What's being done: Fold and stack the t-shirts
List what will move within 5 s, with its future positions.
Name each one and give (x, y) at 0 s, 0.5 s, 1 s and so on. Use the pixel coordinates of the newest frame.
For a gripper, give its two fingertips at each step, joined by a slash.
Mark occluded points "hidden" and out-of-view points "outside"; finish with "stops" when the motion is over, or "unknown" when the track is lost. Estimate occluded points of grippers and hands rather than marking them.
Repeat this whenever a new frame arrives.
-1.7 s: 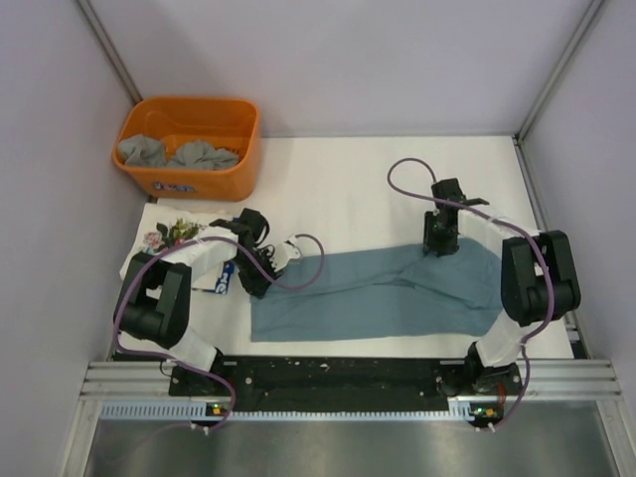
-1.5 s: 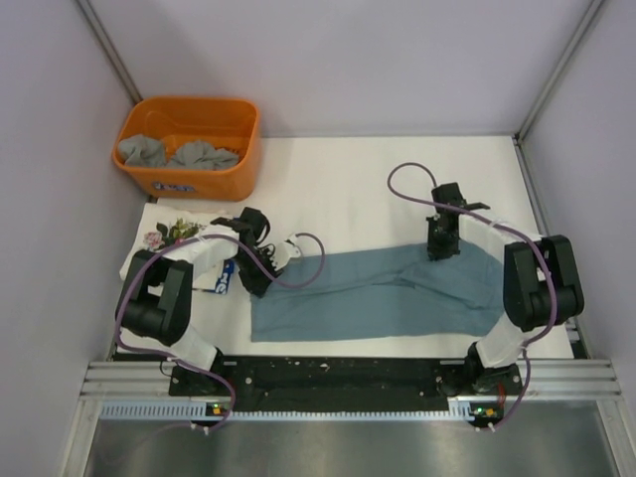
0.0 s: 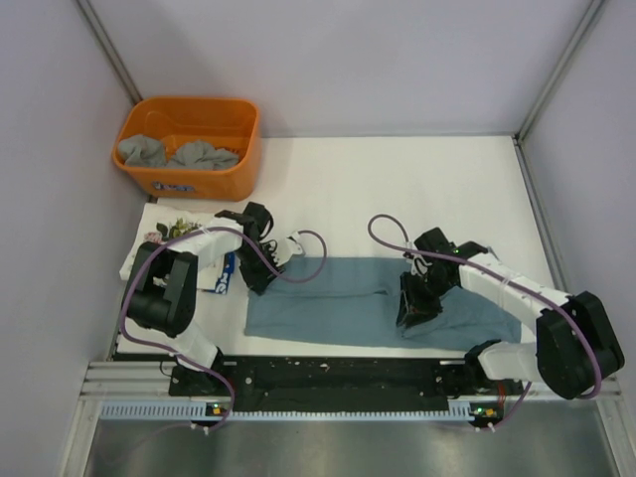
blue-gray t-shirt: (386, 302) (386, 302) (381, 292) (376, 270) (371, 263) stops
robot's left gripper: (260, 288)/(262, 294) (260, 254)/(268, 273) (257, 244)/(271, 261) (253, 251)/(253, 251) (252, 229)/(264, 243) (358, 242)/(362, 262) (394, 275)/(399, 294) (398, 284)/(398, 284) (397, 260)/(397, 260) (397, 239)/(397, 239) (397, 226)/(407, 243)
robot's right gripper: (398, 324)/(406, 325) (433, 249)/(449, 257) (475, 257)/(483, 263) (465, 218)/(466, 218) (465, 211)/(476, 217) (441, 230)/(454, 234) (434, 242)/(442, 245) (439, 248)/(440, 248) (455, 242)/(455, 242) (453, 235)/(453, 236) (454, 234)/(455, 235)

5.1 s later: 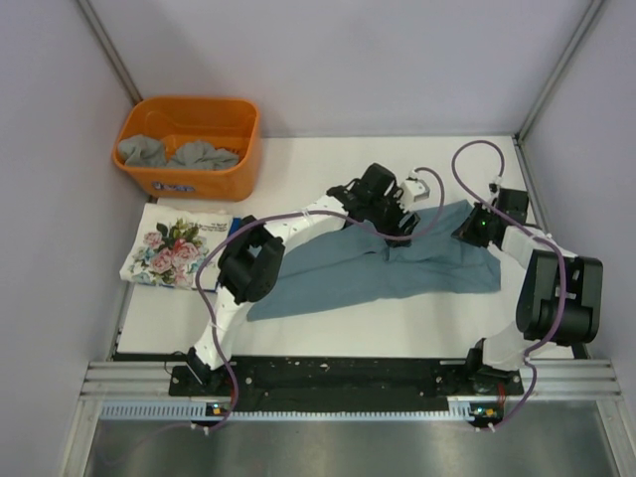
blue-gray t-shirt: (371, 263) (371, 263) (371, 263) (371, 263) (373, 262) (372, 262) (367, 258) (361, 245) (372, 248) stops
robot's left gripper: (400, 227)/(411, 245) (392, 244)/(398, 252) (388, 238)/(397, 256) (400, 249)/(402, 253) (395, 256)/(397, 261) (385, 221)/(392, 240) (282, 217)/(294, 234) (270, 261)/(280, 276) (288, 290)/(292, 310) (292, 286)/(291, 310) (288, 313)/(280, 336)
robot's right gripper: (454, 234)/(455, 235) (456, 235)/(456, 235) (467, 235)/(474, 238) (447, 249)/(447, 249) (459, 258)/(459, 259) (491, 254)/(501, 266) (486, 254)/(486, 254) (454, 185)/(454, 185) (451, 161)/(459, 165) (416, 160)/(433, 156) (359, 316)/(358, 293)

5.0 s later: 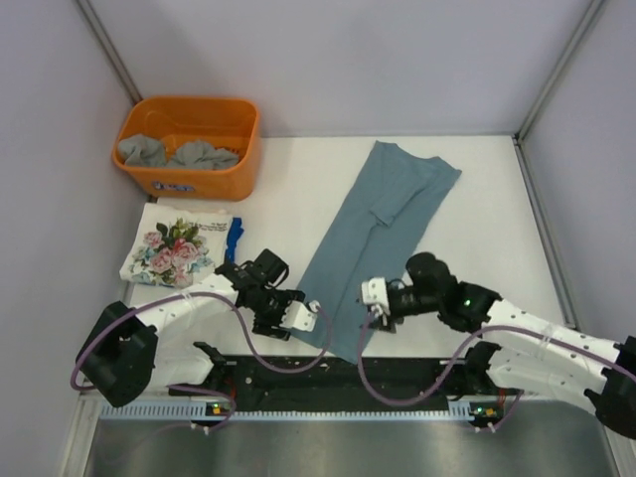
blue-gray t-shirt: (372, 248) (372, 248) (376, 242) (381, 229) (386, 220) (390, 214) (390, 213) (390, 212) (391, 212) (385, 223) (371, 249)
robot's left gripper: (289, 313)/(280, 336) (287, 316)/(281, 331) (293, 306)/(293, 306) (335, 222)/(335, 222) (345, 203)/(345, 203) (343, 192)/(348, 202) (341, 165)/(349, 181) (329, 245)/(323, 262) (328, 245)/(323, 260) (320, 259)/(320, 259) (298, 273)/(298, 273)
robot's right gripper: (359, 324)/(357, 301) (360, 365)/(352, 347) (358, 337)/(357, 336) (398, 244)/(398, 243) (410, 231)/(411, 230) (414, 224)/(415, 223) (429, 205)/(439, 198) (385, 289)/(388, 270) (394, 292)/(395, 278) (393, 293)/(393, 292) (384, 314)/(384, 314)

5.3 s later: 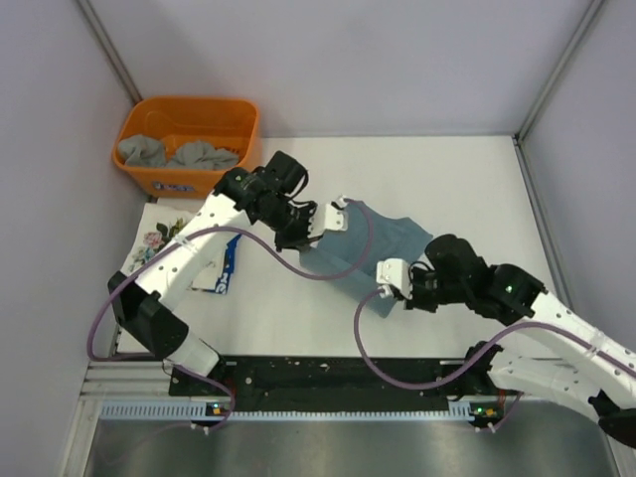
blue-gray t-shirt: (367, 256) (366, 248) (370, 245) (374, 240) (378, 236) (378, 236) (378, 237) (380, 238) stops
robot's left gripper: (307, 251)/(307, 251) (332, 204)/(332, 204) (344, 194)/(344, 194) (343, 197)/(343, 197) (323, 173)/(331, 190) (316, 187)/(334, 202) (328, 239)/(333, 241) (331, 246)/(332, 247) (312, 229)/(333, 238) (324, 228)/(348, 236) (344, 233)/(358, 236)
robot's right gripper: (397, 296)/(397, 295) (423, 242)/(423, 241) (428, 230)/(429, 229) (426, 224)/(426, 223) (432, 213)/(441, 208) (421, 223)/(440, 225) (414, 243)/(427, 249) (415, 242)/(416, 243) (423, 240)/(424, 240) stops

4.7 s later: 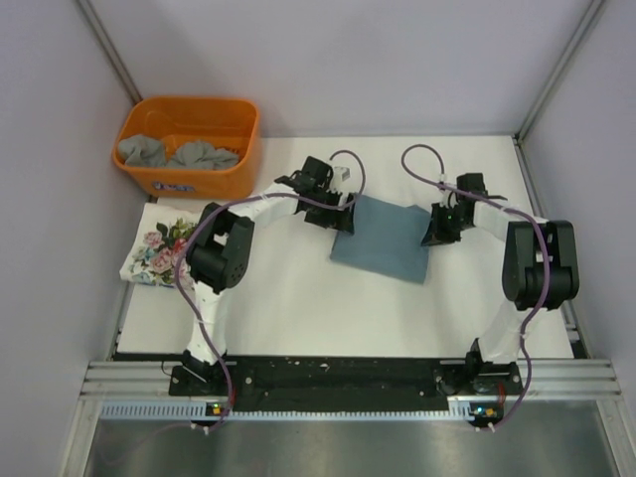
blue-gray t-shirt: (383, 238) (383, 239) (348, 253) (306, 267) (256, 264) (229, 256) (204, 247) (189, 247) (178, 250) (174, 251) (170, 252)
robot's left gripper: (329, 227)/(353, 233) (352, 237)/(354, 237) (327, 246)/(327, 246) (270, 259)/(270, 259) (223, 244)/(223, 244) (183, 228)/(183, 228) (157, 220)/(157, 220) (135, 235)/(135, 235) (142, 221)/(161, 230) (209, 231)/(218, 237) (212, 228)/(222, 234)
robot's right gripper: (423, 244)/(424, 244) (423, 244)/(425, 244) (417, 228)/(446, 232) (421, 220)/(452, 223) (422, 227)/(453, 230) stops

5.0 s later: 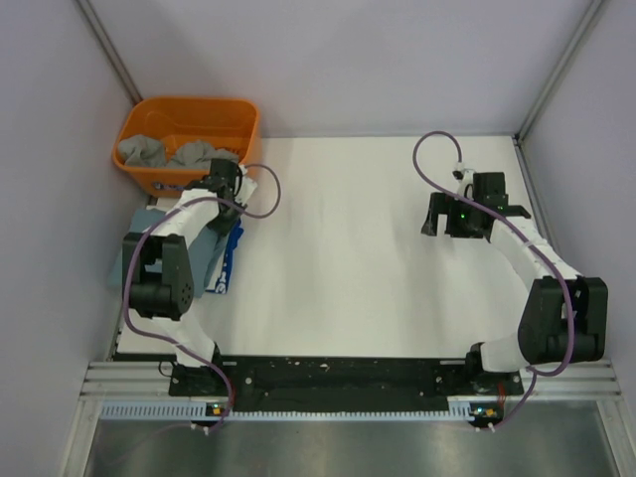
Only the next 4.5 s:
robot's left gripper: (213, 228)/(222, 234) (216, 231)/(216, 231) (214, 217)/(214, 217) (233, 230)/(233, 230) (223, 221)/(245, 232) (133, 245)/(136, 245) (121, 287)/(123, 287) (112, 292)/(128, 291) (172, 269)/(204, 277) (174, 260)/(207, 264)

